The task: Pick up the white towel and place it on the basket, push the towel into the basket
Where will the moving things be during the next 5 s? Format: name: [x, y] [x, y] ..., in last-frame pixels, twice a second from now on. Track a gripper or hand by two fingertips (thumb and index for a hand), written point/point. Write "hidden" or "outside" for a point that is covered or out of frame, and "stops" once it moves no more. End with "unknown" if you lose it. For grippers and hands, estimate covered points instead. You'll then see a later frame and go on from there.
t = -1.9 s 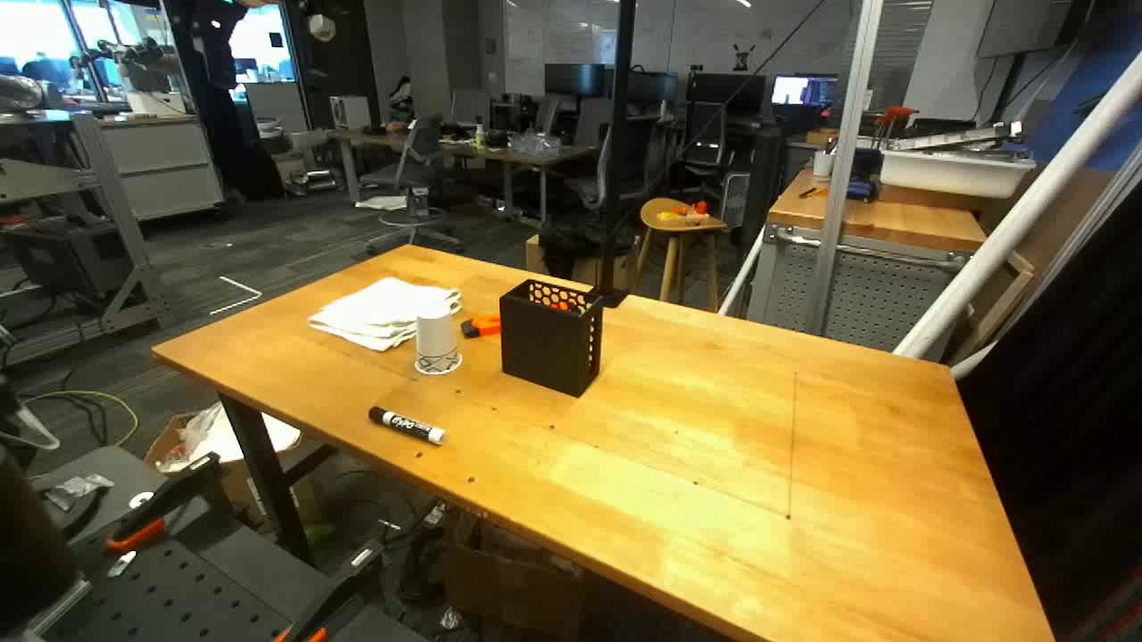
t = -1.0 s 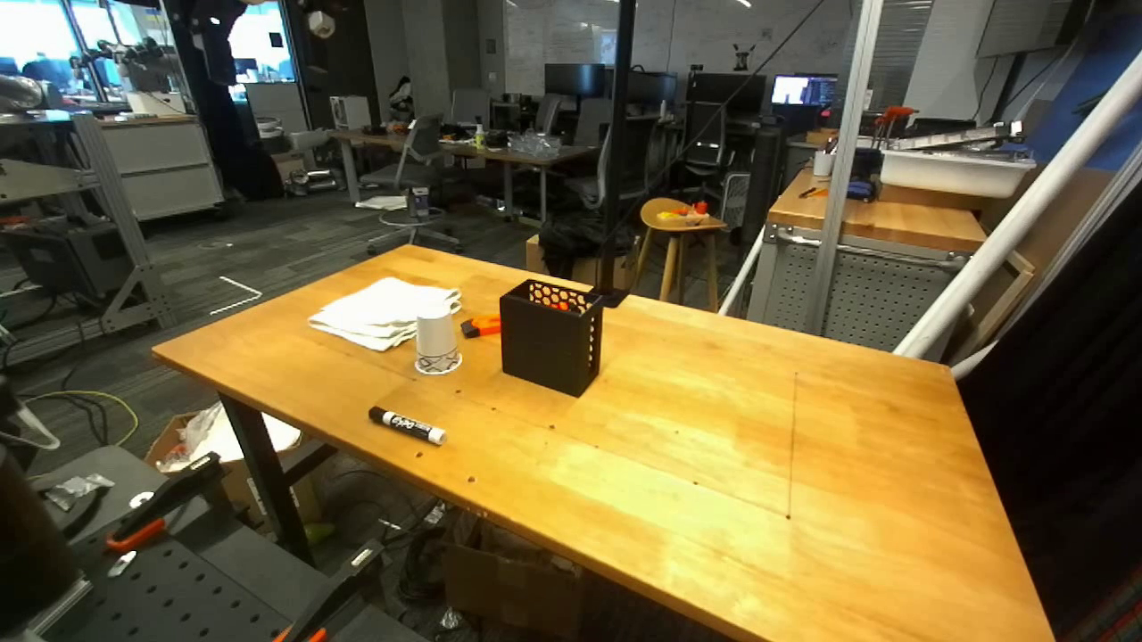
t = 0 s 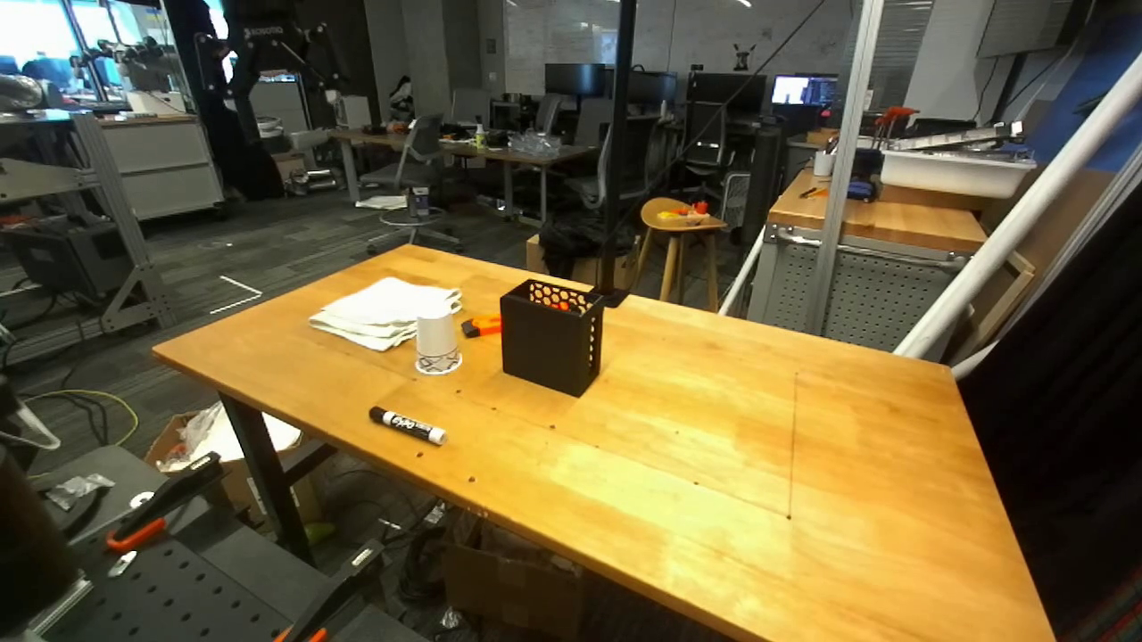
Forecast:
white towel: [384, 312] [384, 312] [384, 312] [384, 312] [384, 312] [383, 314] [380, 312] [376, 306] [372, 300] [427, 254] [496, 236]
human hand: outside [21, 300]/[68, 292] [31, 352]/[79, 343] [42, 408]/[90, 398] [30, 437]/[80, 431] outside outside outside outside outside outside
gripper: [333, 125]/[259, 133] [378, 135]/[316, 145] [404, 176]/[353, 187] [416, 223]/[372, 236] [426, 272]/[385, 287] [426, 299]/[386, 313] [413, 305]/[386, 314] [390, 314]/[381, 316] [382, 287]/[373, 289] [424, 225]/[415, 228] [510, 207]/[499, 209]

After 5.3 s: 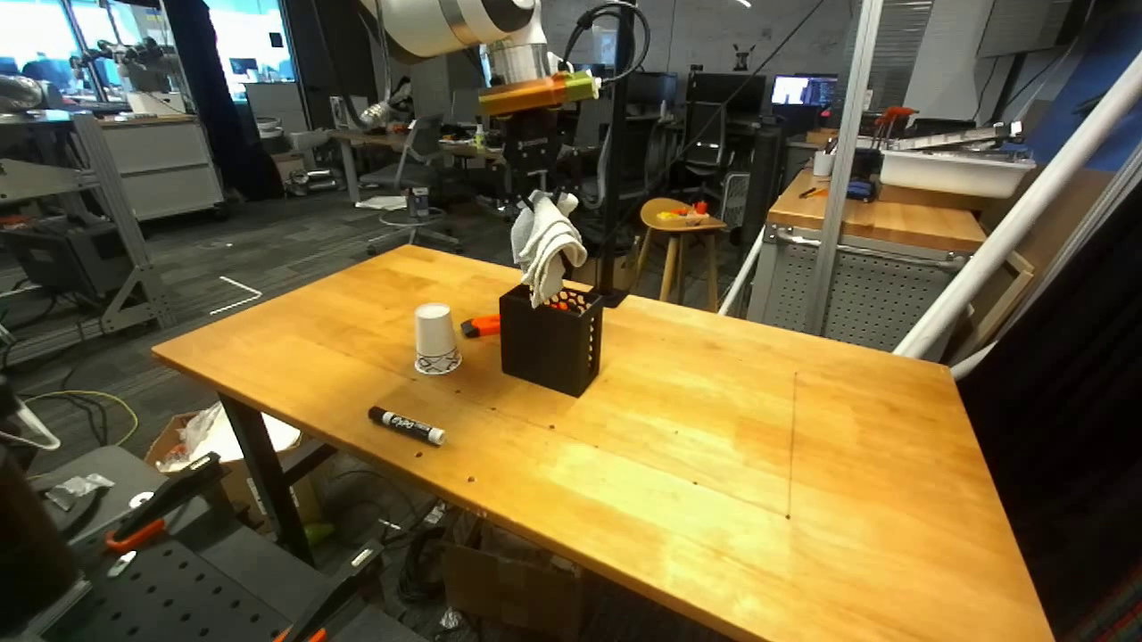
white towel: [546, 244] [558, 281] [556, 306] [537, 308] [525, 303] [514, 299] stops
black perforated basket: [551, 337] [551, 337] [550, 337] [544, 339] [533, 339] [523, 339] stops
gripper: [554, 221]/[542, 224] [562, 265]/[551, 266] [557, 306]/[546, 306] [528, 317]/[518, 316] [502, 322]/[492, 320] [515, 306]/[492, 303] [540, 233]/[485, 236] [519, 218]/[481, 223] [495, 238]/[492, 238] [485, 261]/[481, 262] [497, 274]/[493, 274]

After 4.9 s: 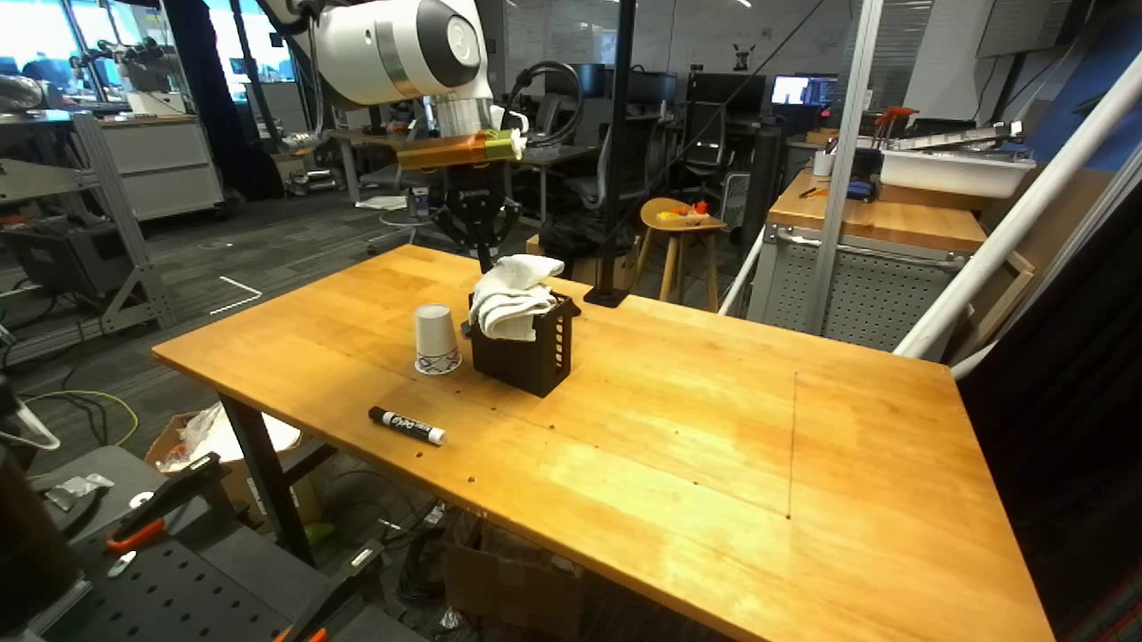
white towel: [512, 294] [515, 296] [524, 297] [536, 298] [537, 298] [534, 301] [535, 300] [537, 298] [537, 298] [534, 300] [528, 302]
gripper: [493, 272]/[488, 273] [500, 277]/[496, 277] [502, 291]/[498, 292] [526, 283]/[522, 284] [524, 295]/[521, 295] [519, 307]/[515, 307] [519, 297]/[515, 297] [521, 249]/[517, 249] [533, 250]/[529, 250] [532, 275]/[528, 275] [532, 297]/[528, 297]

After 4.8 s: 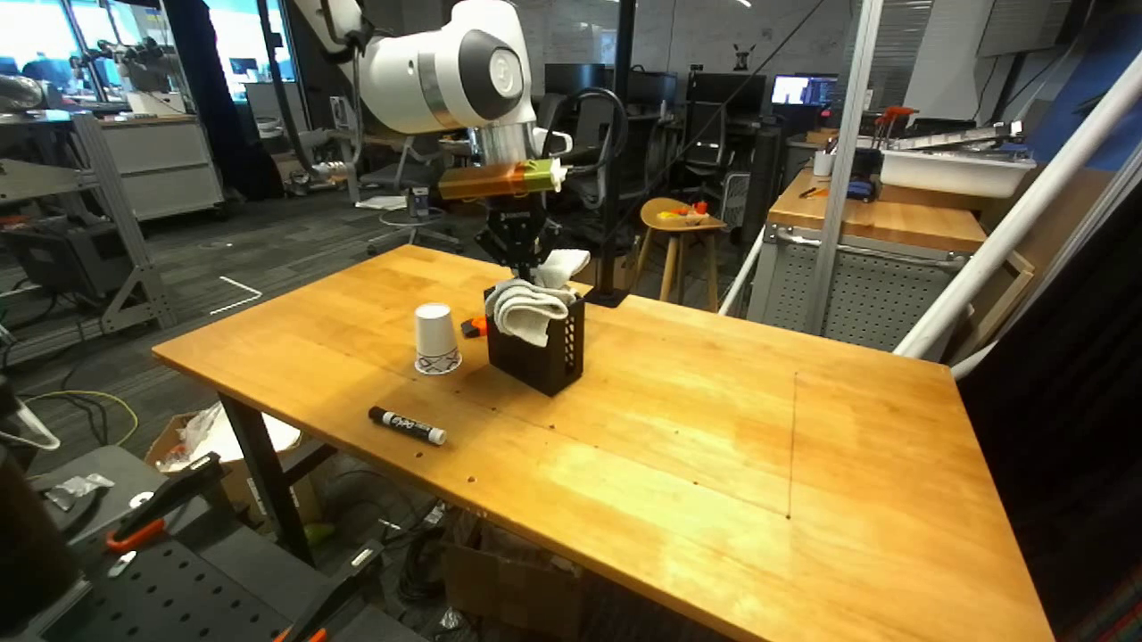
black perforated basket: [534, 337] [522, 339] [510, 341] stops
gripper: [532, 292]/[528, 292] [523, 306]/[519, 306] [497, 325]/[493, 325] [498, 323]/[494, 323] [507, 284]/[503, 284] [504, 240]/[500, 241] [493, 253]/[488, 254] [484, 276]/[480, 276] [483, 285]/[479, 286] [486, 294]/[482, 294] [497, 277]/[493, 277]

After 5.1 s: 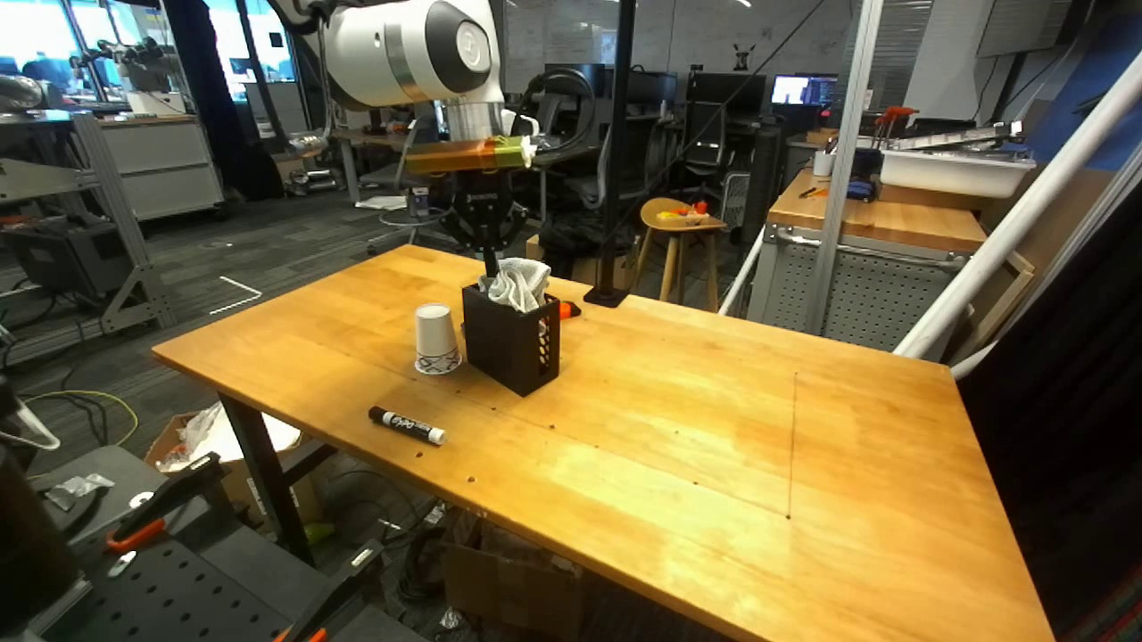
white towel: [516, 298] [515, 302] [514, 307] [513, 311] [510, 314] [507, 317] stops
gripper: [498, 276]/[494, 277] [498, 289]/[494, 289] [500, 294]/[496, 294] [497, 314]/[493, 314] [489, 322]/[485, 321] [486, 321]/[482, 321] [518, 266]/[514, 266] [520, 249]/[516, 250] [510, 274]/[507, 274] [514, 290]/[510, 290] [514, 291]/[510, 291]

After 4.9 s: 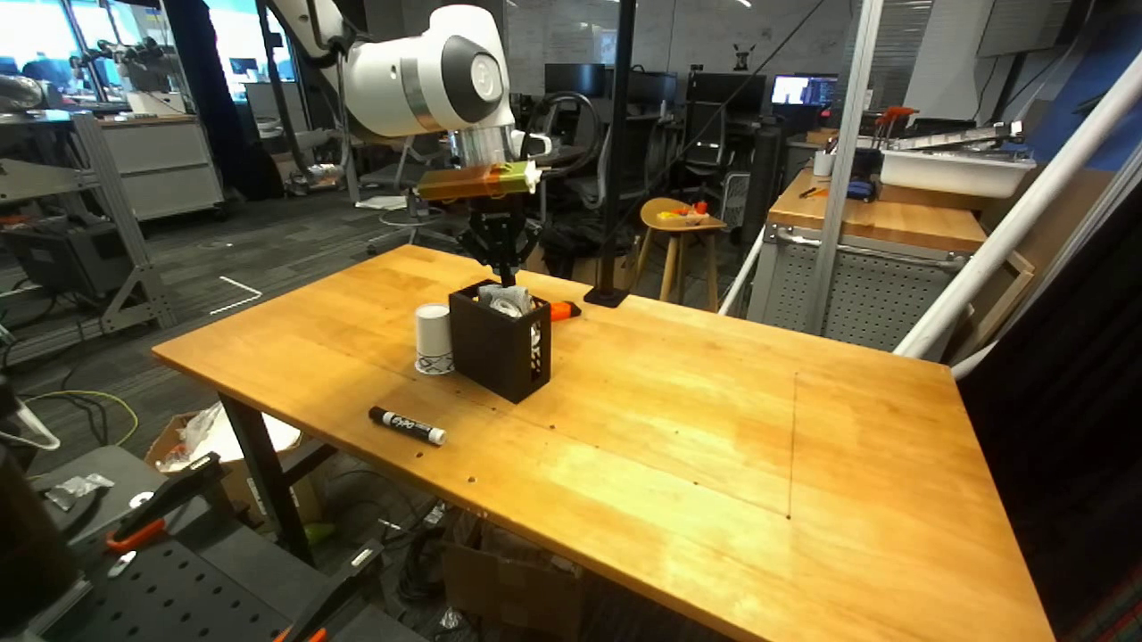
white towel: [505, 321] [503, 323] [496, 328] [496, 328] [496, 328] [496, 332] [493, 342] [491, 347] [490, 351] stops
black perforated basket: [500, 341] [498, 342] [491, 348] [491, 348] [491, 348] [490, 348] [488, 350] [485, 352] [484, 356] stops
gripper: [514, 290]/[510, 291] [511, 293]/[507, 293] [504, 298]/[500, 298] [502, 290]/[498, 291] [503, 284]/[499, 284] [493, 304]/[488, 304] [478, 330]/[473, 330] [472, 335]/[469, 335] stops

